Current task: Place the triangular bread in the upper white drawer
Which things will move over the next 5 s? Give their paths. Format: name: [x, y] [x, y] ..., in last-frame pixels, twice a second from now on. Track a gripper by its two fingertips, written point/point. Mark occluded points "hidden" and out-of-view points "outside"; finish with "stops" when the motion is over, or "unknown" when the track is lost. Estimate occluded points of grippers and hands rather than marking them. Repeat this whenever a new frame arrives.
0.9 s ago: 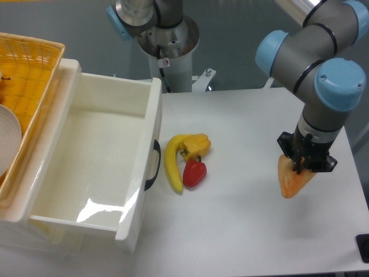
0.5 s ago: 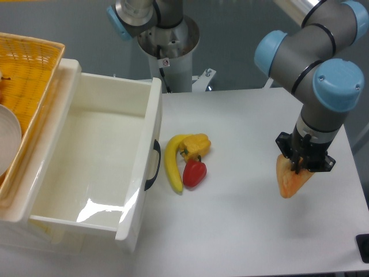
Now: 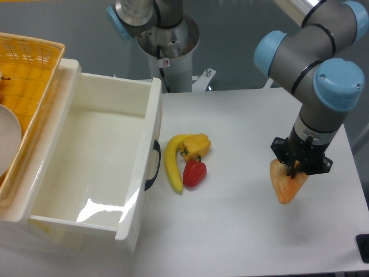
triangular bread: [287, 181] [263, 181] [229, 172] [164, 161] [138, 167] [126, 177] [118, 185] [118, 189] stops
gripper: [291, 173]/[291, 173] [266, 174]/[266, 174] [233, 164]/[233, 164] [168, 150]/[168, 150] [116, 144]/[116, 144] [98, 147]/[96, 146] [113, 156]/[83, 141] [132, 157]/[94, 140] [179, 159]/[136, 146] [239, 160]/[199, 150] [279, 174]/[245, 156]

